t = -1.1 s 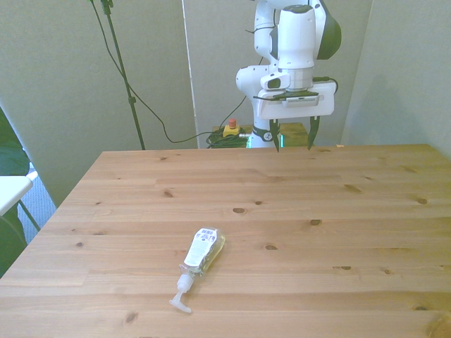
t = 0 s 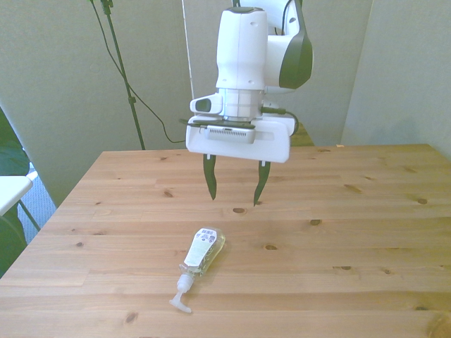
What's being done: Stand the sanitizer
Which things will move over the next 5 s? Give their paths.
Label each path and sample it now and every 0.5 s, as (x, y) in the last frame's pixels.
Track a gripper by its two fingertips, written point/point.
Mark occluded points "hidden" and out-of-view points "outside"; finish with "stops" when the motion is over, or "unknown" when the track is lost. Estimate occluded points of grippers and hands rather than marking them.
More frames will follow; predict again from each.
clear pump bottle of yellow sanitizer: (199, 262) (199, 262) (199, 262) (199, 262) (199, 262) (197, 261) (201, 265) (227, 262) (248, 244) (254, 207) (261, 194)
robot gripper: (214, 200)/(254, 206) (177, 243)/(217, 256) (158, 272)/(196, 289) (155, 277)/(191, 294) (164, 281)/(190, 292) (174, 282)/(187, 289) (173, 282)/(189, 289) (202, 268)/(219, 274) (228, 240)/(246, 245) (240, 194)/(255, 200) (250, 177)/(264, 184)

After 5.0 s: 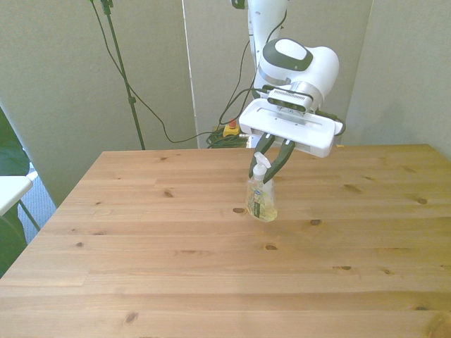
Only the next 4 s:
robot gripper: (250, 177)/(264, 184) (245, 184)/(257, 189) (247, 187)/(260, 192) (250, 186)/(265, 191) (248, 182)/(276, 191) (246, 178)/(281, 189) (253, 177)/(289, 186) (262, 171)/(298, 177) (268, 158)/(301, 161)

